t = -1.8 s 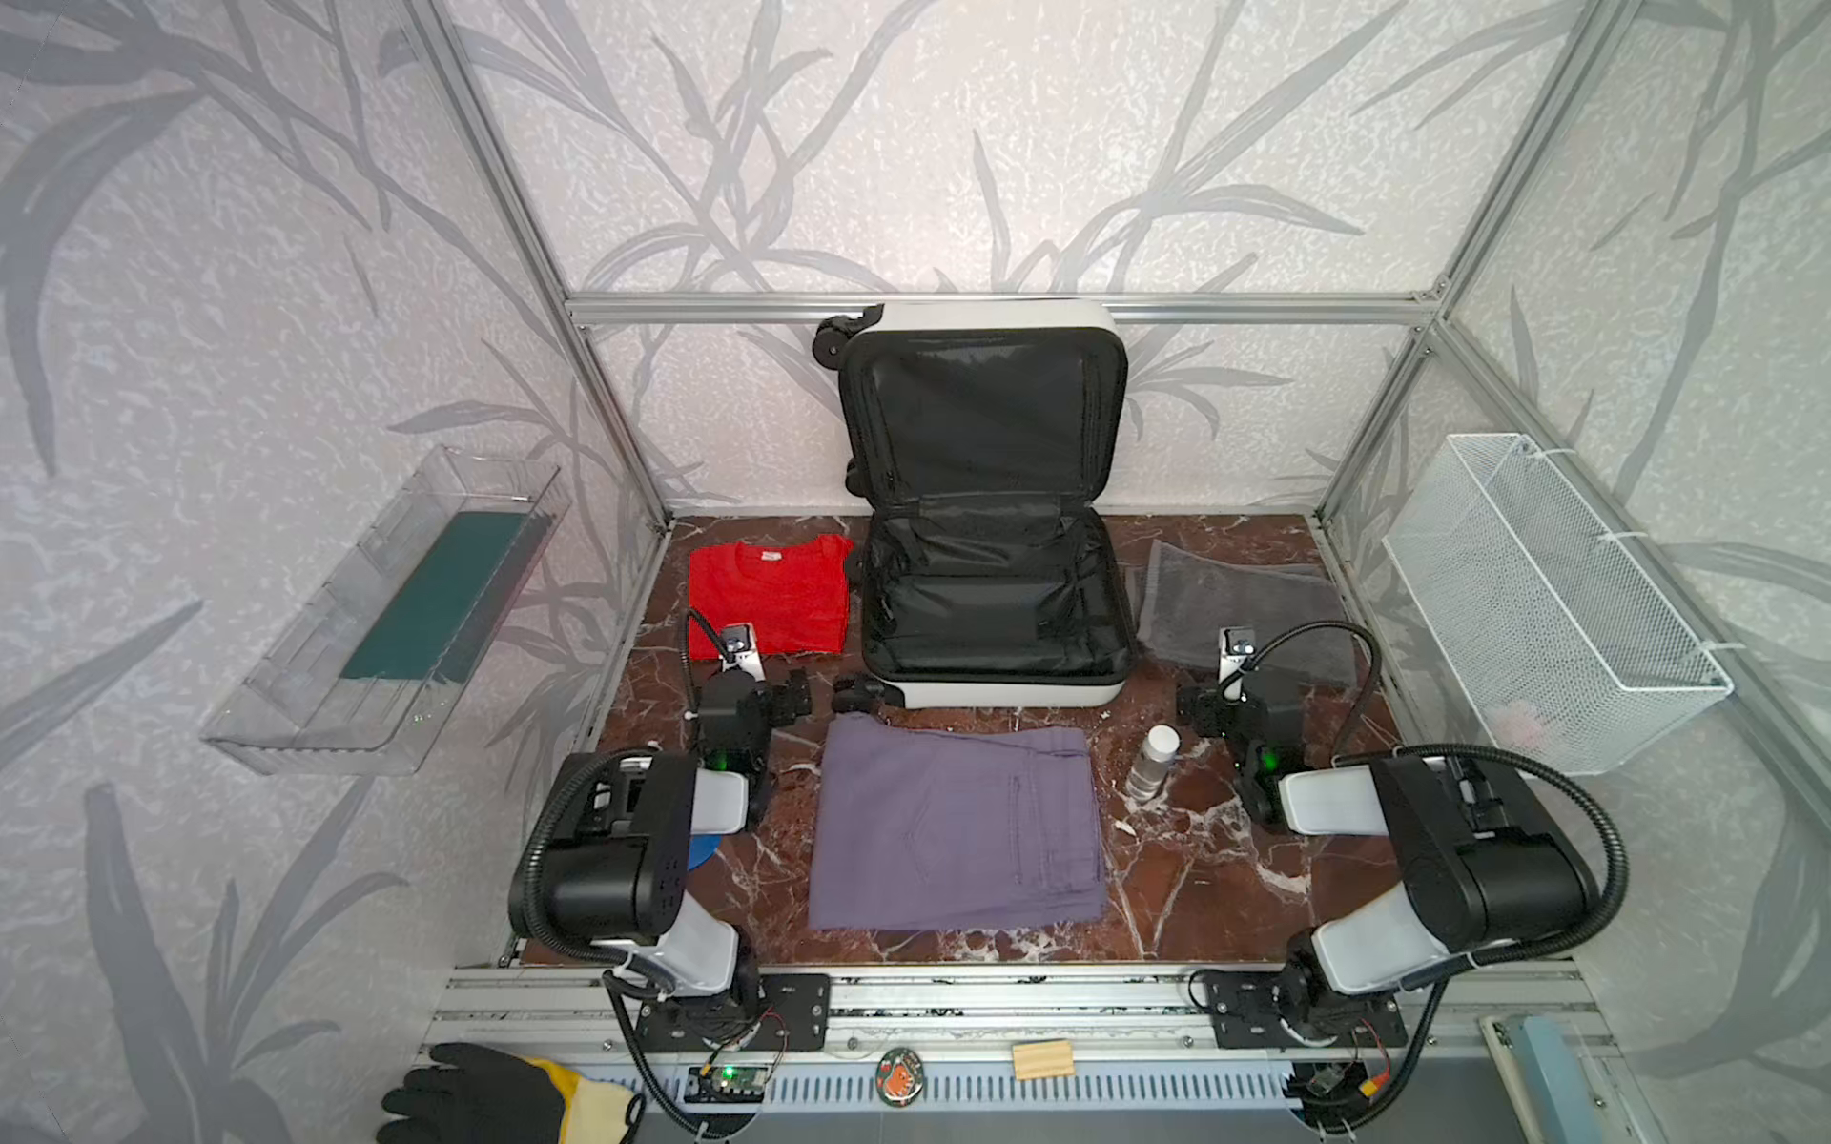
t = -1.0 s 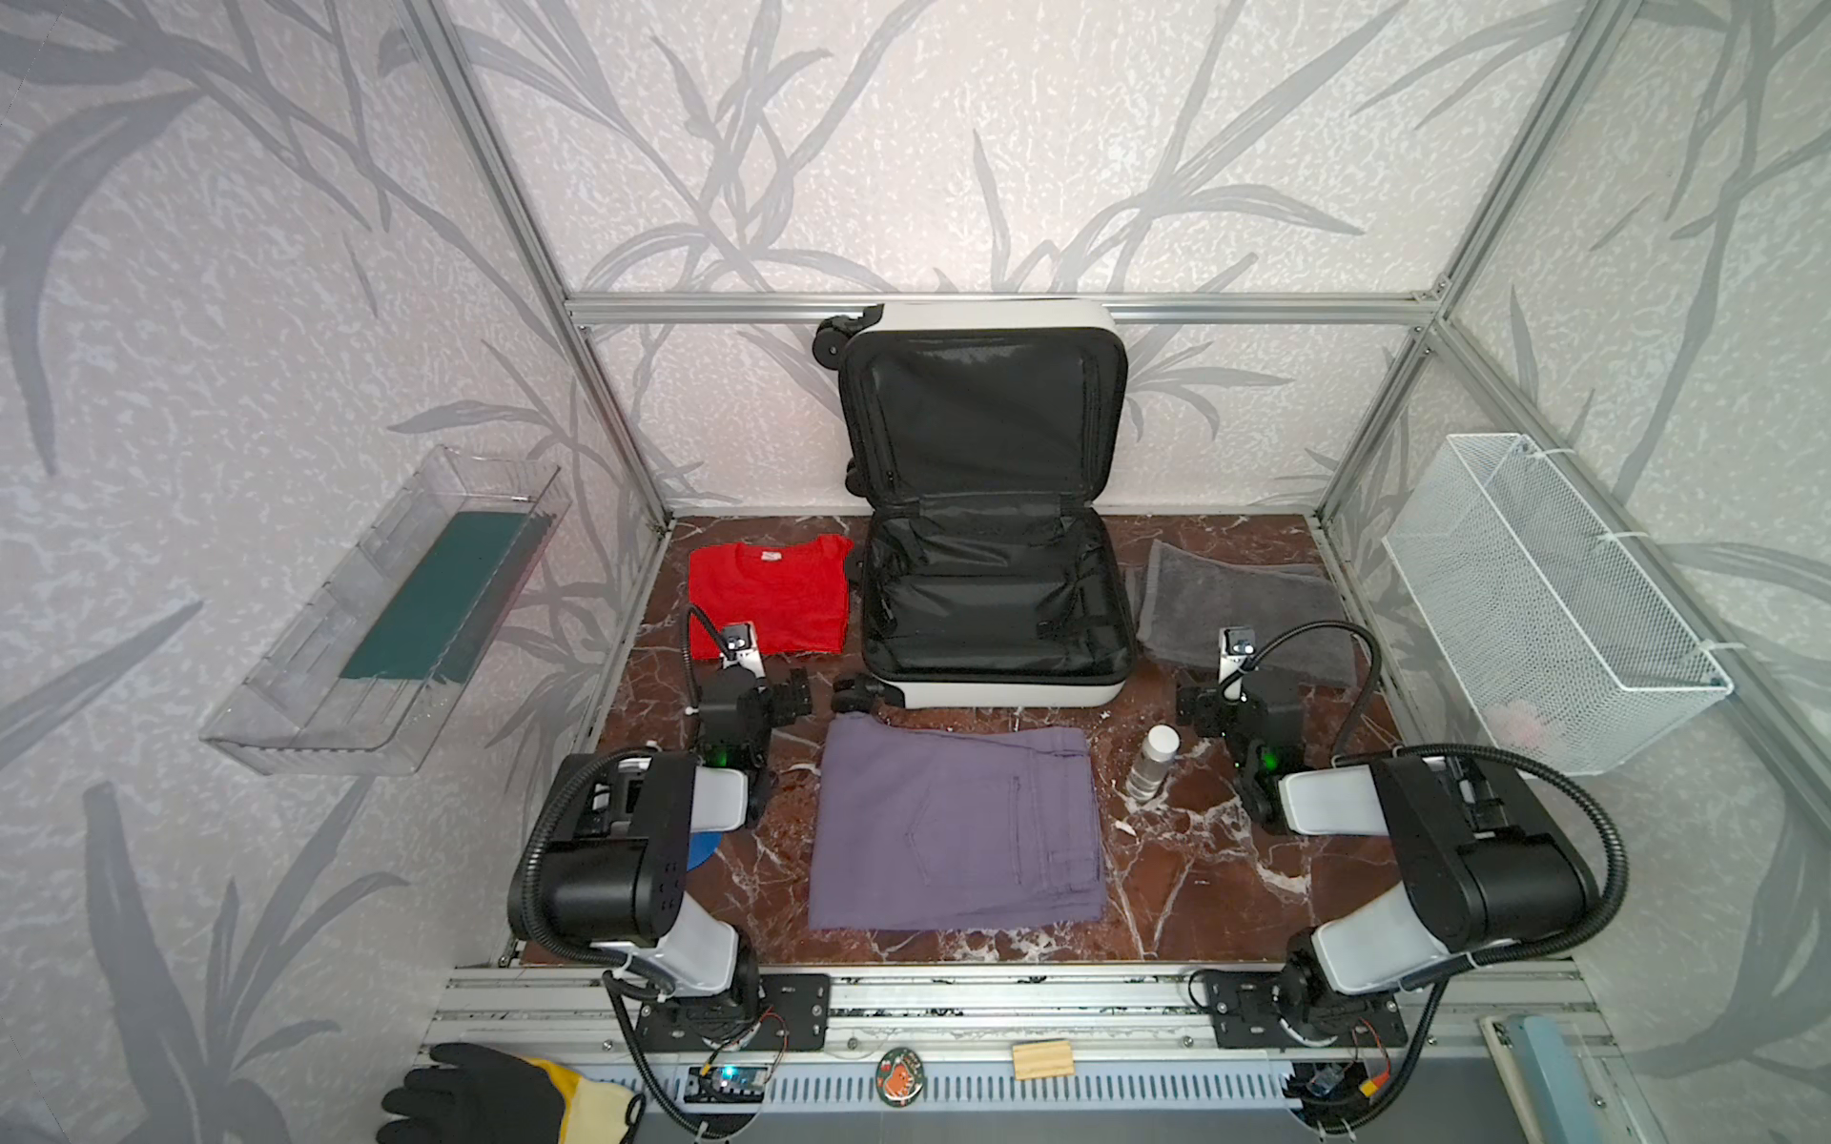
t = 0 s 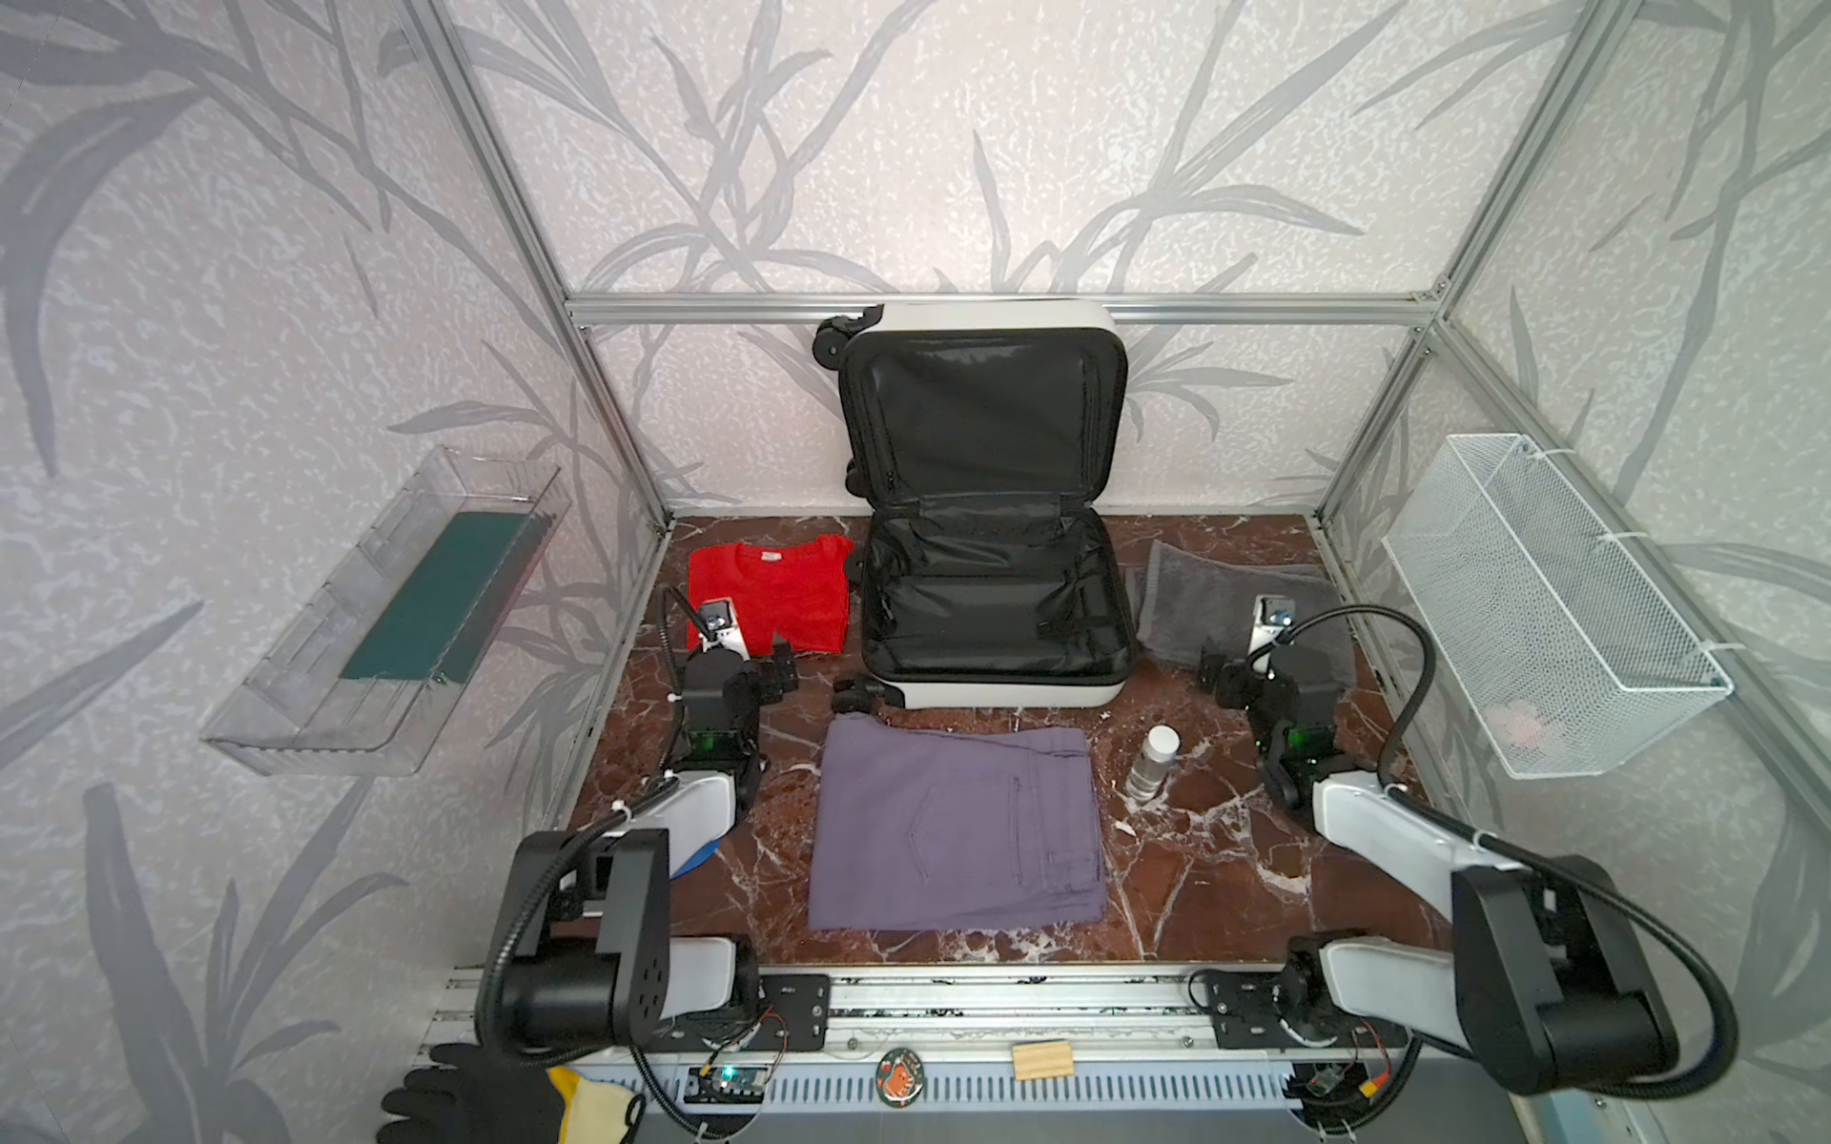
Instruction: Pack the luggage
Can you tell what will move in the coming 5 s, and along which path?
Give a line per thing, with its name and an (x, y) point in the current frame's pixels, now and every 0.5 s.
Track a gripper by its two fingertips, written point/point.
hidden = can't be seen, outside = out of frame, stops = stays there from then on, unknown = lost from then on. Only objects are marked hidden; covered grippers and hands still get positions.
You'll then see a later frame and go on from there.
clear bottle with white cap: (1150, 764) (1150, 764) (1150, 764) (1150, 764) (1150, 764) (1150, 764) (1149, 729) (1147, 695) (1073, 606) (1021, 569) (1008, 574)
robot's left gripper: (698, 647)/(770, 634) (704, 600)/(770, 572) (856, 654)/(916, 636) (897, 668)/(957, 653) (906, 674)/(966, 660) (907, 674)/(966, 660) (913, 668)/(972, 652) (926, 641)/(984, 622) (946, 599)/(986, 559) (966, 601)/(986, 549) (976, 589)/(988, 545)
robot's right gripper: (1215, 635)/(1291, 642) (1196, 639)/(1252, 654) (1139, 721)/(1201, 716) (1138, 742)/(1195, 736) (1133, 752)/(1177, 748) (1139, 752)/(1168, 749) (1150, 734)/(1180, 731) (1148, 676)/(1177, 674) (1077, 590)/(1102, 592) (1033, 550)/(1053, 559) (1014, 546)/(1028, 561)

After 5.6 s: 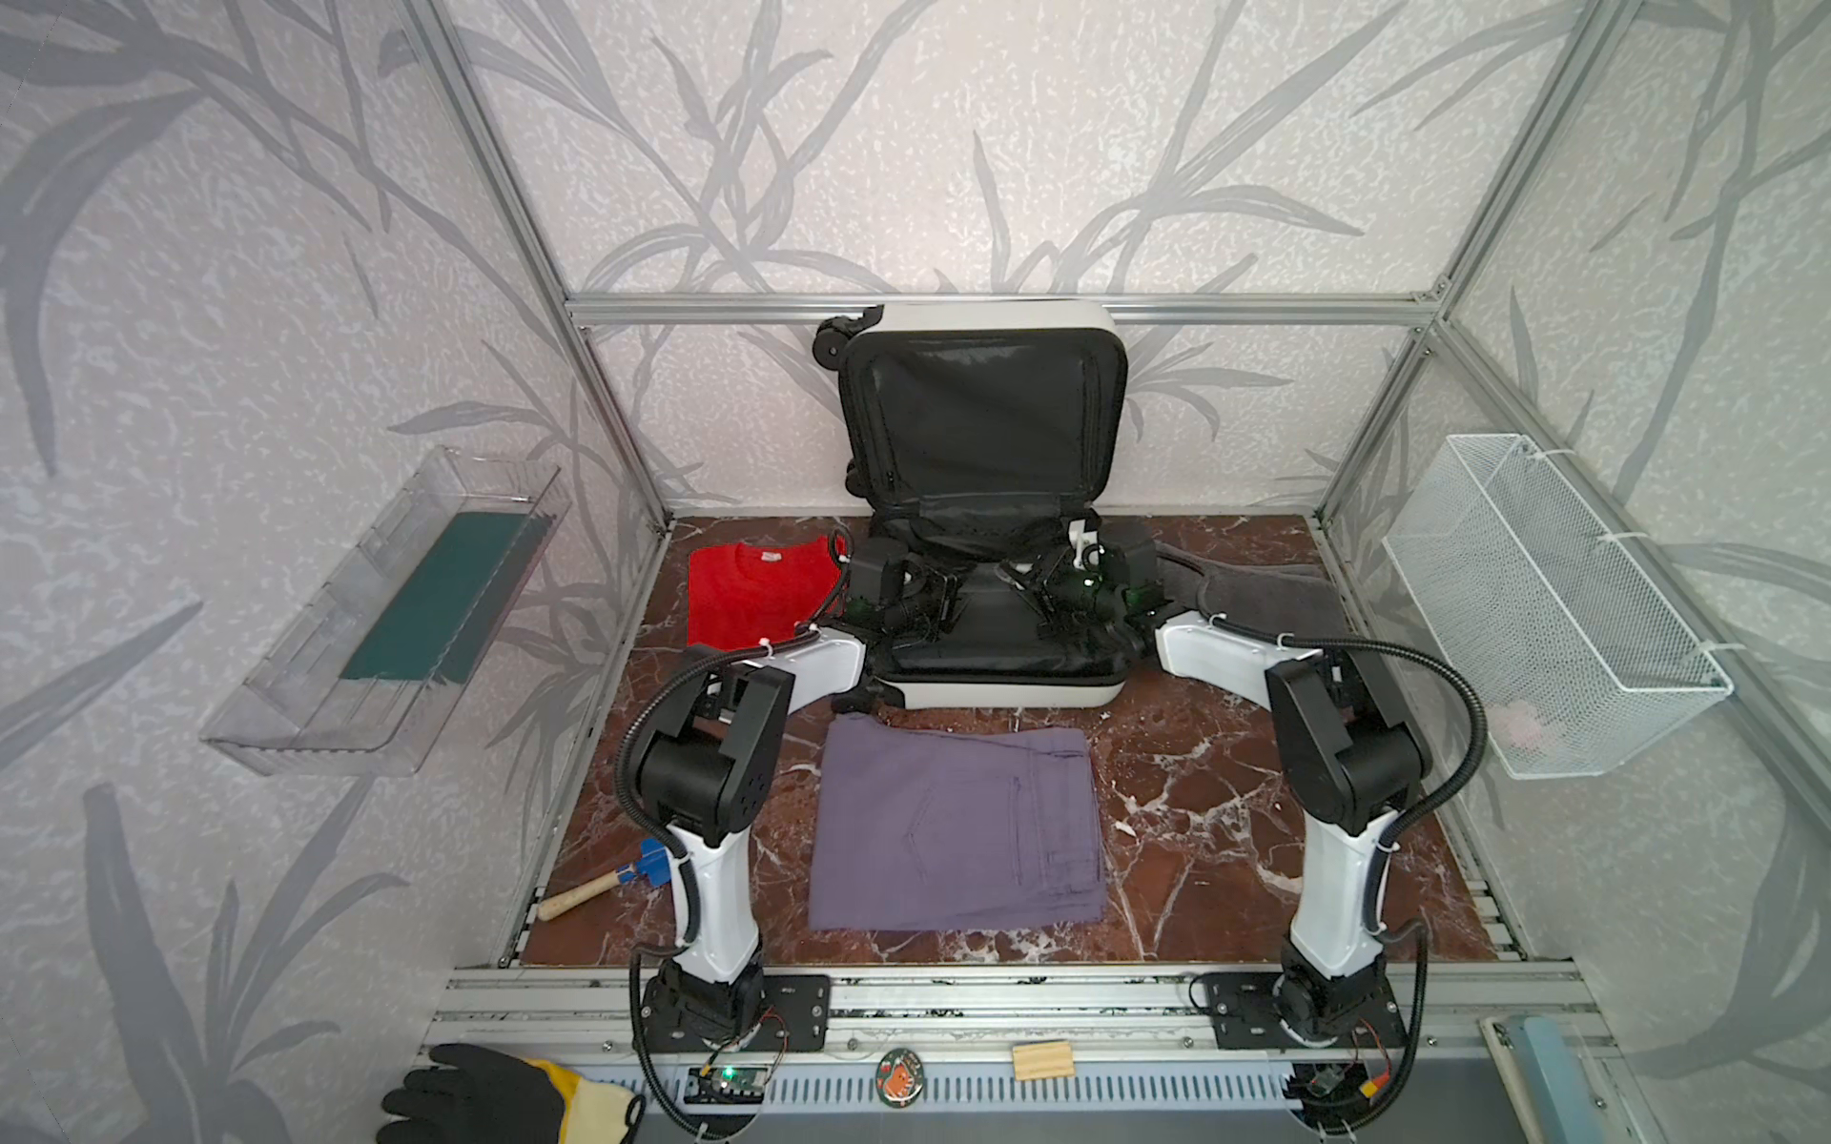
robot's left gripper: (967, 592)/(974, 564) (964, 583)/(973, 555) (961, 588)/(971, 561) (956, 587)/(970, 559) (905, 607)/(935, 576) (805, 730)/(860, 693) (783, 786)/(842, 746) (785, 811)/(842, 770) (805, 797)/(858, 760) (832, 787)/(856, 769) (841, 773)/(844, 771)
robot's right gripper: (1001, 563)/(1010, 581) (996, 590)/(1007, 607) (993, 575)/(1018, 604) (1008, 565)/(1047, 591) (1022, 585)/(1067, 601) (1056, 701)/(1106, 705) (1089, 781)/(1141, 787) (1077, 783)/(1127, 789) (1063, 790)/(1112, 797) (1054, 794)/(1090, 801) (1059, 800)/(1067, 801)

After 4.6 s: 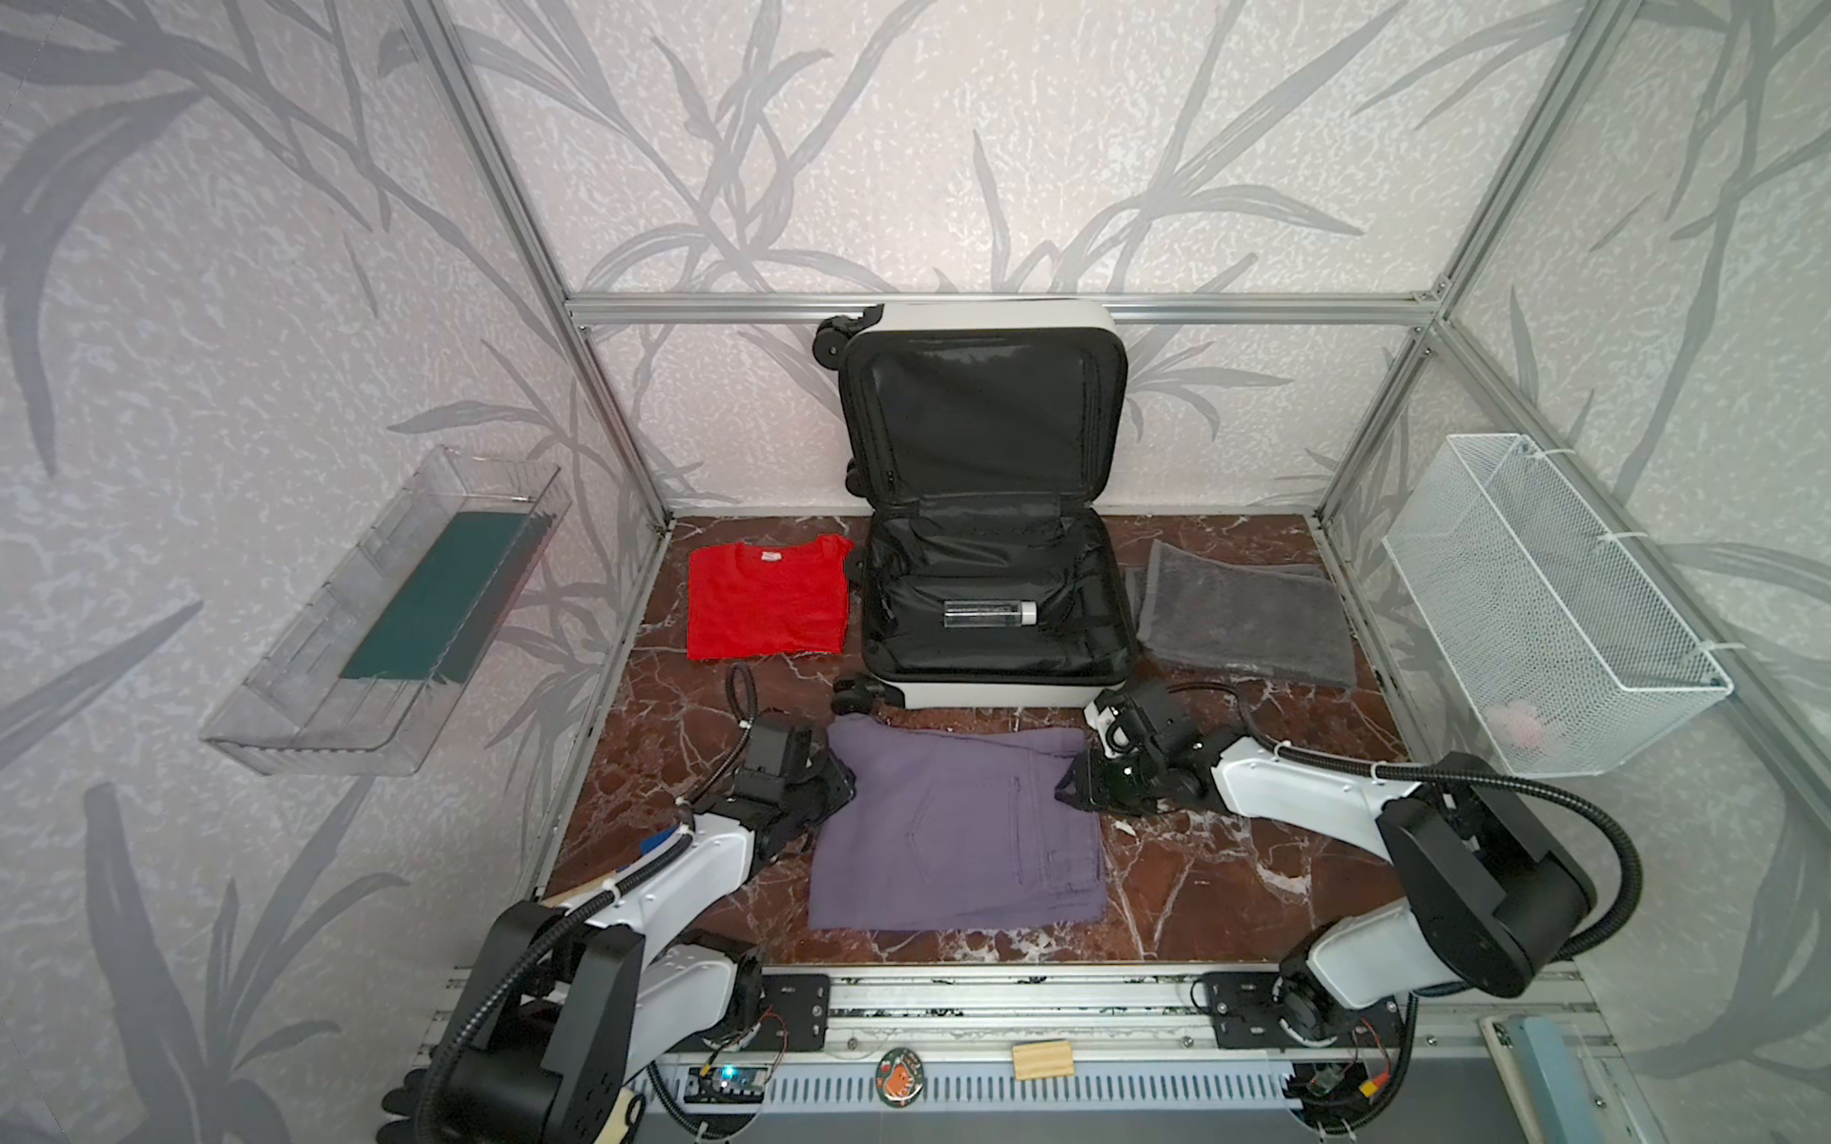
folded purple pants: (958, 827) (947, 827) (916, 775) (936, 684) (977, 601) (996, 595) stops
robot's left gripper: (837, 788)/(852, 776) (835, 768)/(837, 767) (805, 725)/(807, 723) (832, 628)/(834, 626) (894, 535)/(896, 534) (917, 545)/(920, 543) (916, 552)/(918, 551) (915, 551)/(918, 550) (887, 515)/(939, 501) (923, 570)/(976, 561) (904, 599)/(958, 591)
robot's right gripper: (1056, 796)/(1082, 801) (1055, 804)/(1062, 805) (1016, 767)/(1024, 767) (1025, 646)/(1032, 646) (1060, 551)/(1067, 553) (1068, 556)/(1075, 559) (1059, 554)/(1067, 558) (1064, 541)/(1097, 550) (1040, 579)/(1075, 584) (1036, 611)/(1071, 616) (1036, 618)/(1070, 623)

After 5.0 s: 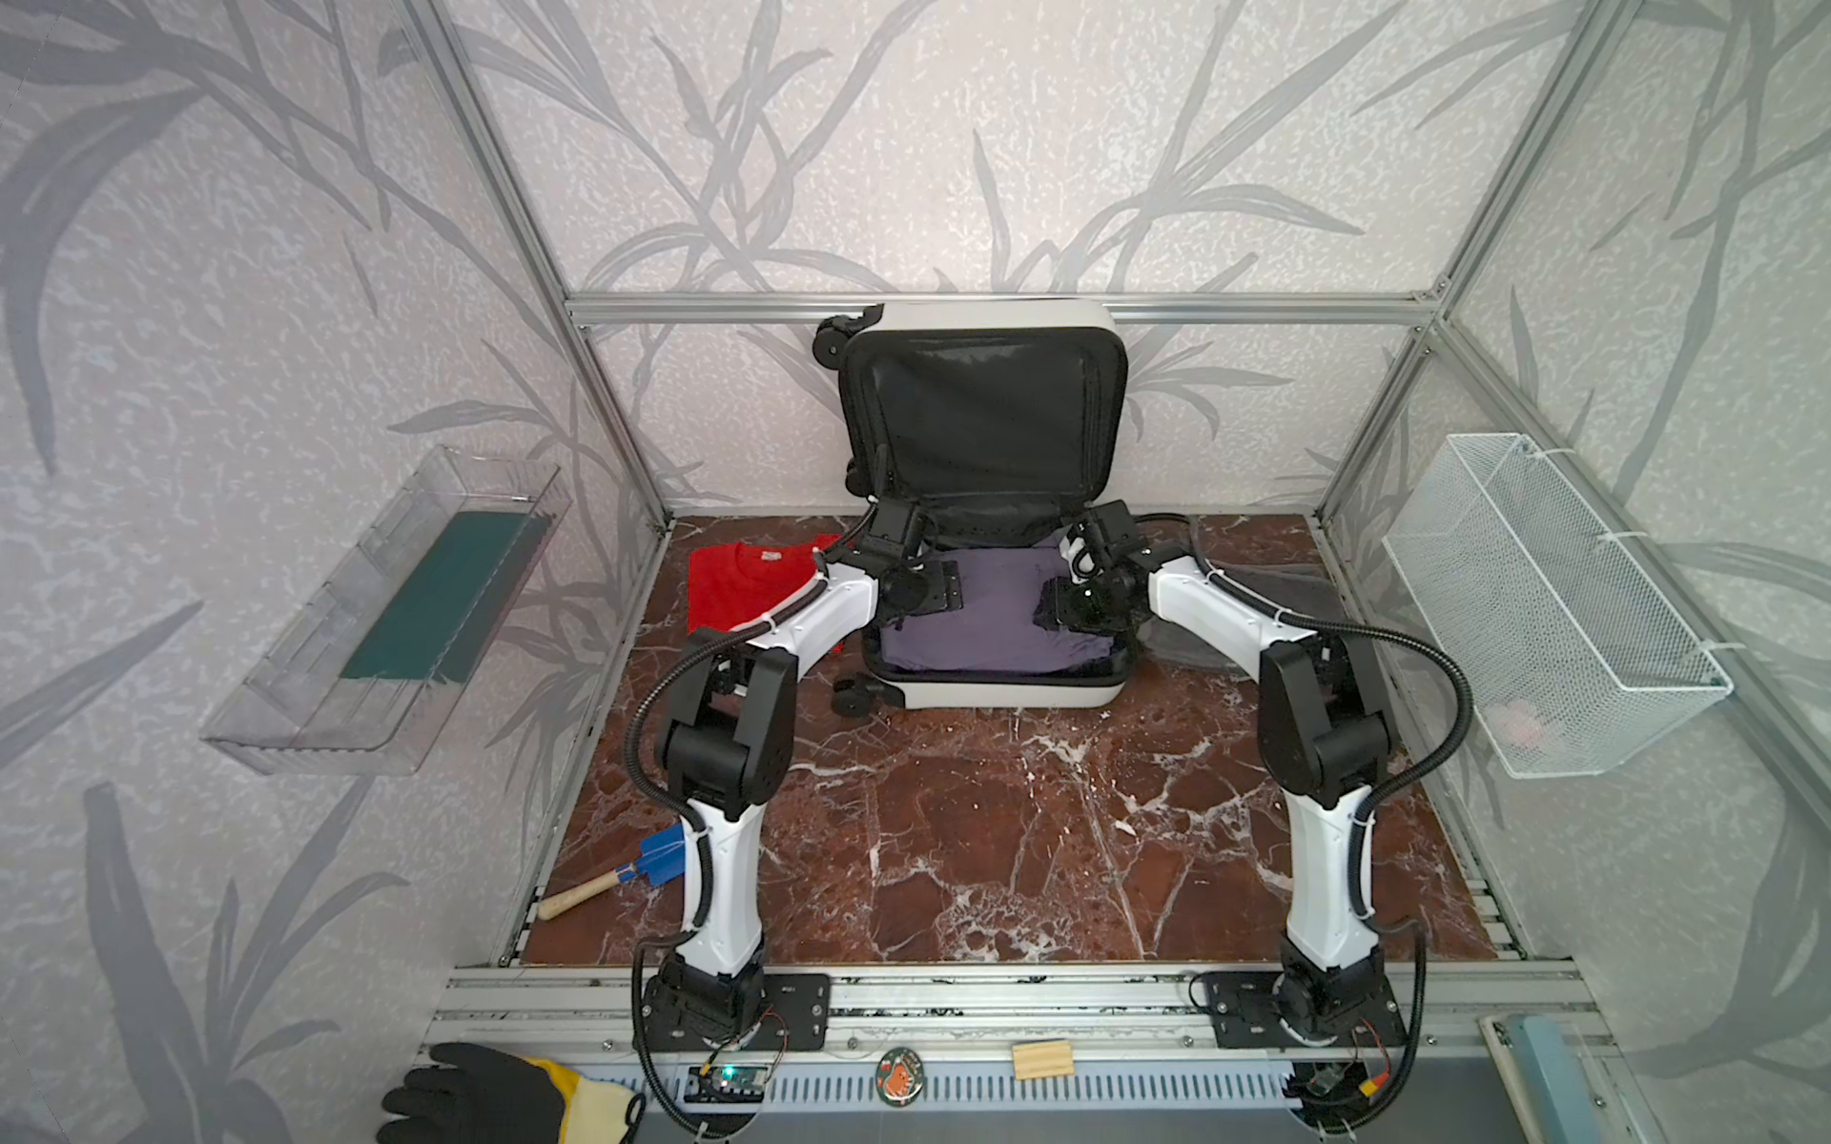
robot's left gripper: (904, 599)/(958, 591) (900, 609)/(953, 602) (902, 606)/(956, 598) (924, 583)/(978, 577) (915, 608)/(970, 603) (914, 593)/(969, 589) (885, 561)/(945, 554) (790, 601)/(852, 580) (728, 631)/(783, 591) (719, 652)/(764, 603) (733, 625)/(774, 585)
robot's right gripper: (1036, 618)/(1070, 623) (1034, 619)/(1068, 624) (1032, 618)/(1066, 624) (1034, 616)/(1068, 622) (1037, 618)/(1070, 625) (1040, 611)/(1073, 618) (1039, 592)/(1079, 601) (1034, 575)/(1088, 590) (1053, 574)/(1111, 592) (1033, 599)/(1080, 619) (993, 606)/(1035, 620)

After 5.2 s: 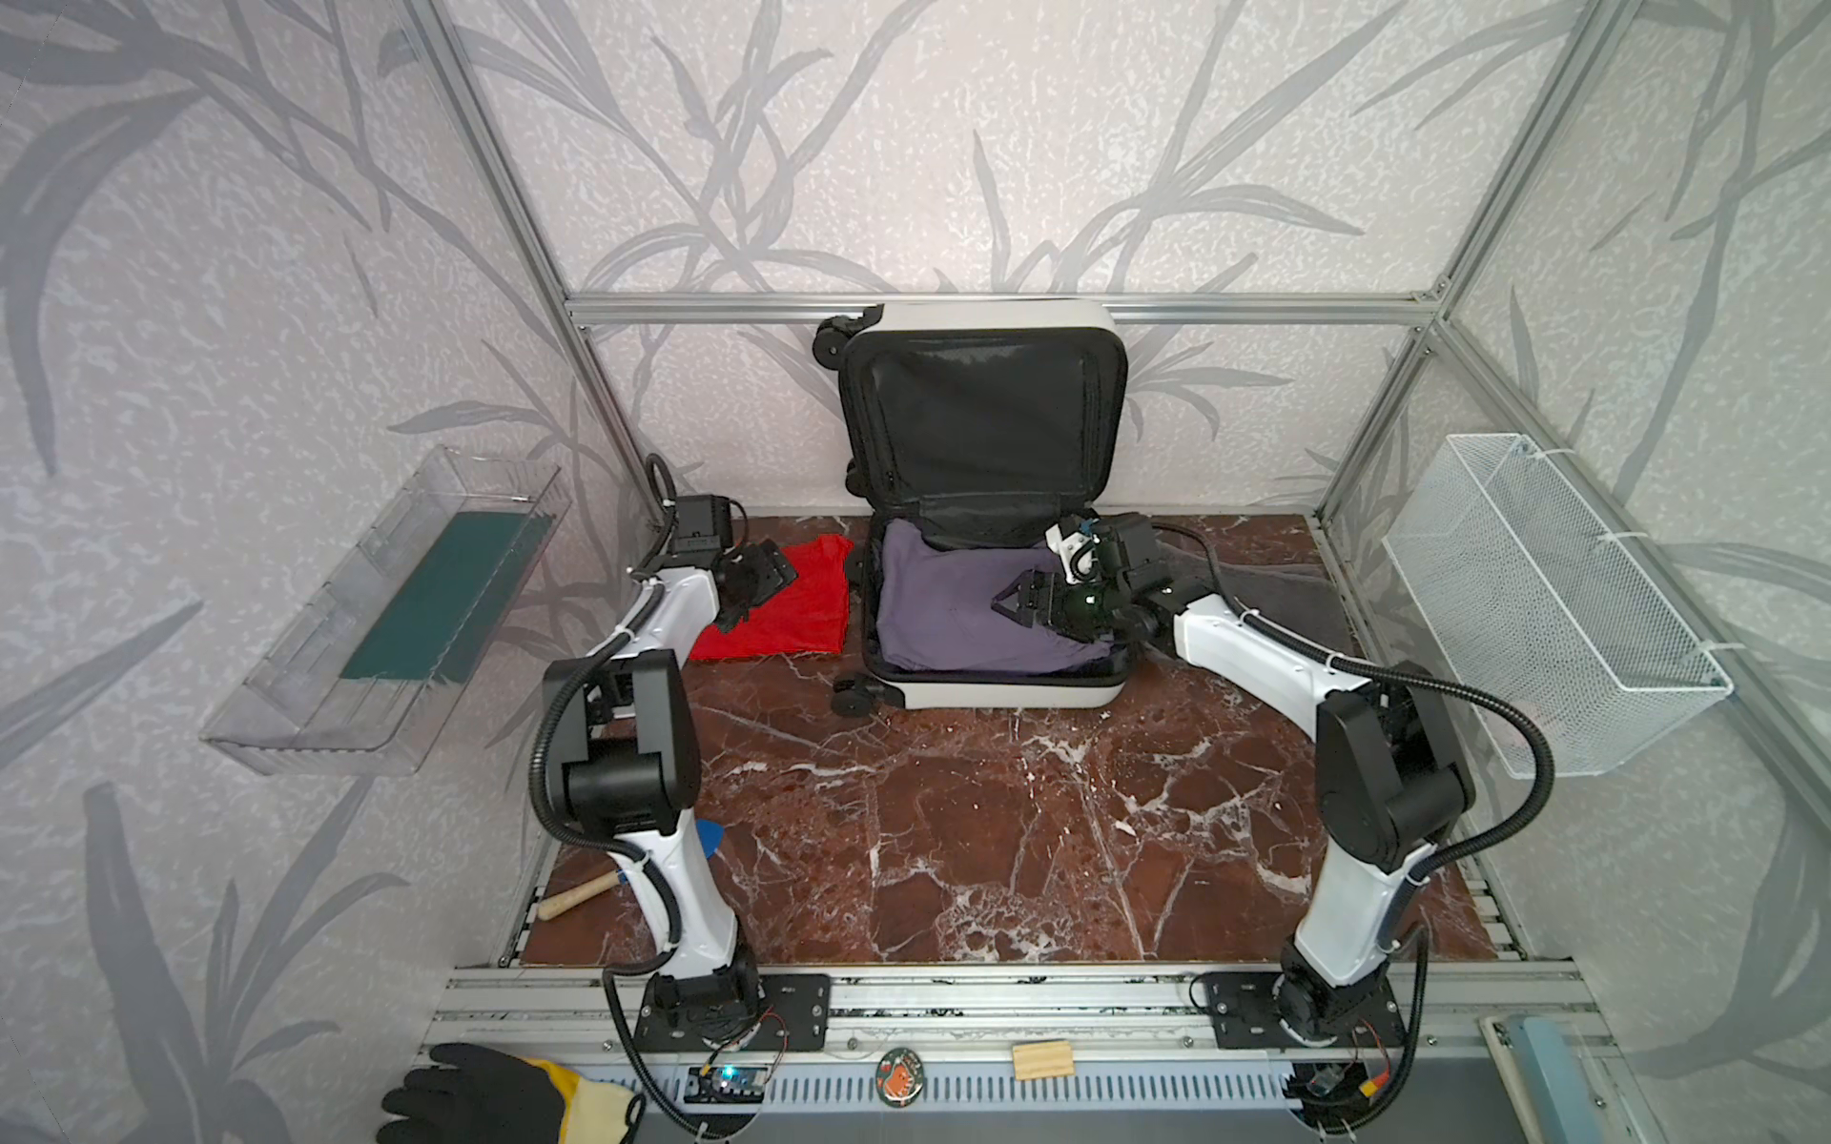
folded red T-shirt: (770, 598) (770, 599) (767, 610) (755, 664) (741, 729) (741, 744) (741, 755) stops
robot's left gripper: (743, 602)/(788, 569) (763, 601)/(808, 574) (764, 624)/(810, 596) (747, 686)/(794, 653) (737, 755)/(782, 711) (720, 769)/(773, 723) (679, 752)/(741, 710) stops
robot's right gripper: (993, 603)/(1035, 617) (1001, 604)/(1045, 615) (1005, 606)/(1050, 617) (1002, 605)/(1048, 615) (966, 638)/(1013, 640) (896, 731)/(946, 719) (820, 808)/(869, 786) (800, 791)/(850, 774) (798, 778)/(827, 768) (821, 779)/(824, 779) (828, 774)/(830, 773)

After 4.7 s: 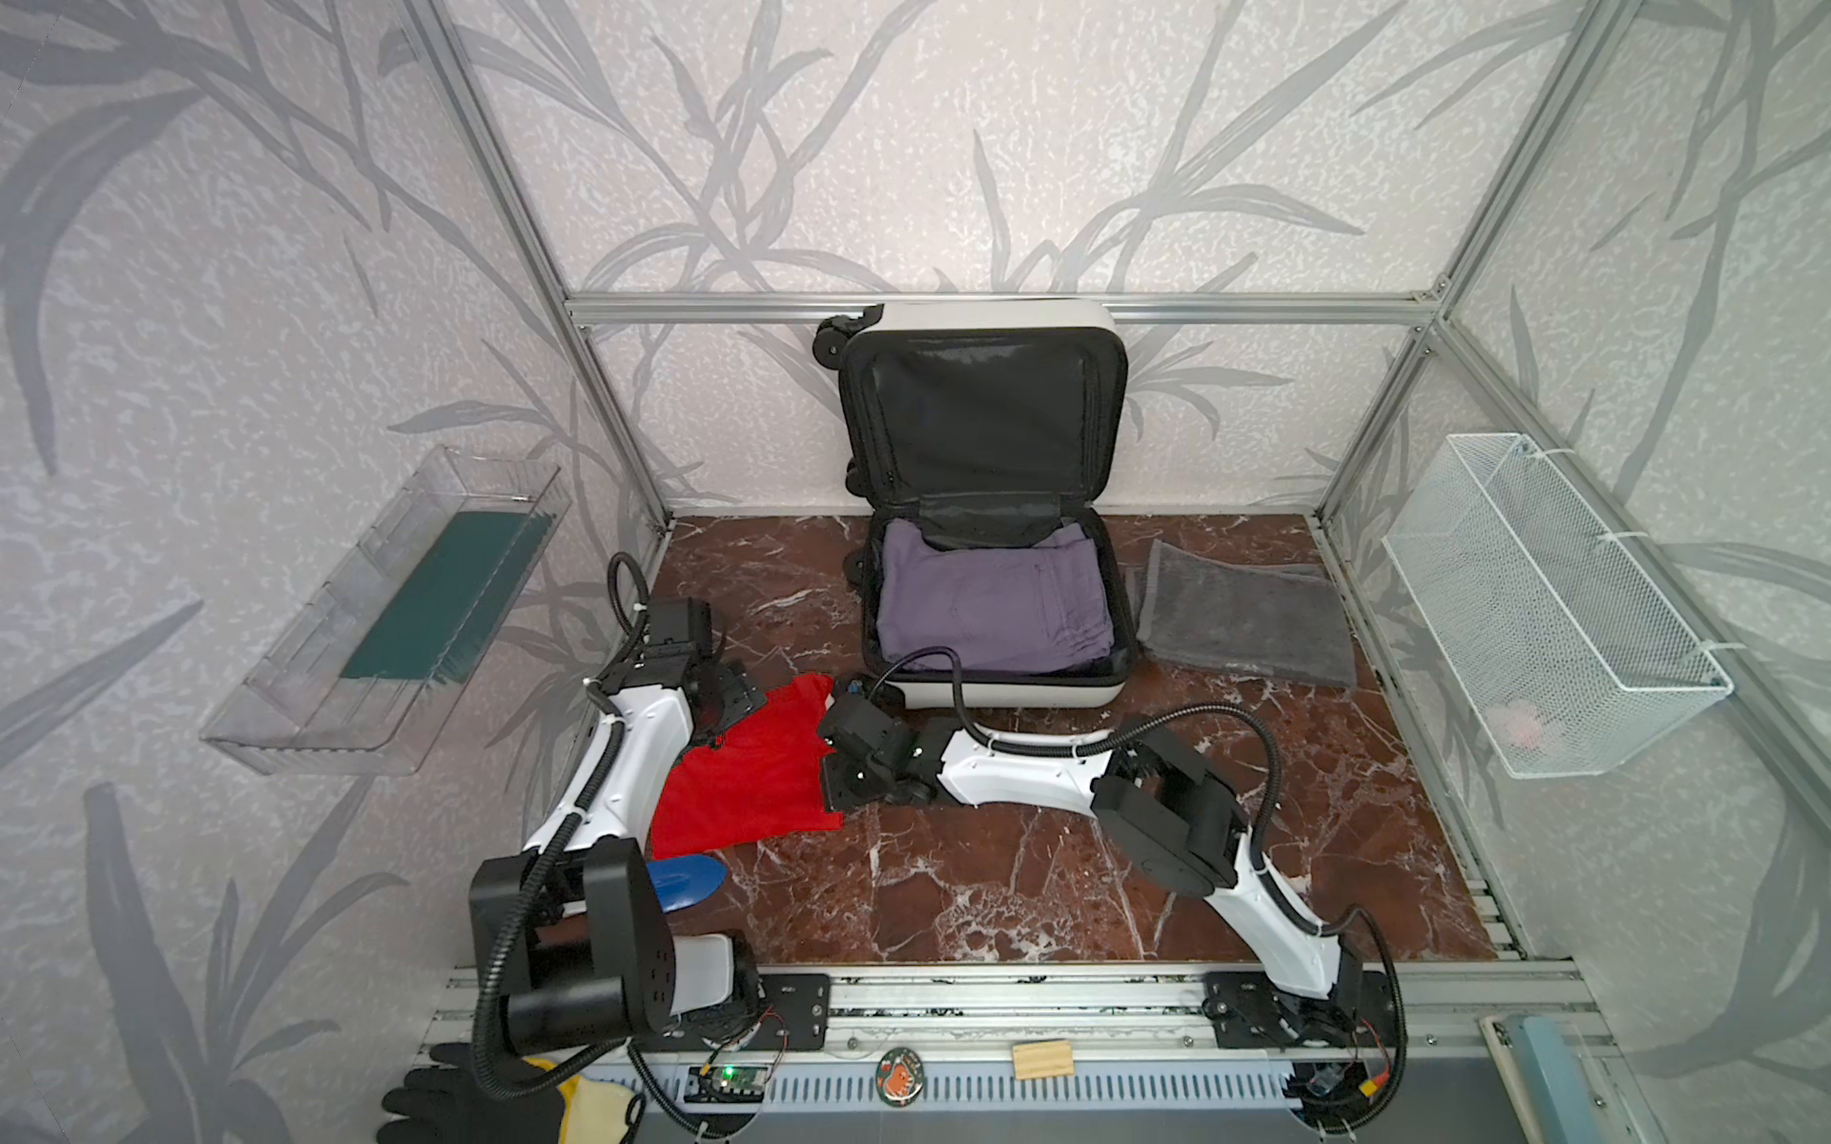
folded red T-shirt: (747, 766) (750, 766) (752, 766) (752, 766) (747, 766) (767, 764) (841, 804) (944, 801) (951, 801) stops
robot's left gripper: (678, 741)/(740, 700) (682, 739)/(743, 697) (684, 736)/(744, 694) (683, 727)/(742, 684) (683, 715)/(743, 672) (685, 703)/(744, 660) (707, 708)/(763, 664) (777, 776)/(830, 739) (831, 802)/(875, 777) (864, 800)/(892, 786) (886, 763)/(889, 761)
robot's right gripper: (828, 781)/(831, 780) (821, 775)/(839, 771) (809, 744)/(850, 736) (816, 752)/(831, 749) (813, 747)/(815, 747) (817, 733)/(820, 732) (912, 768)/(915, 768) (1022, 785)/(1025, 785) stops

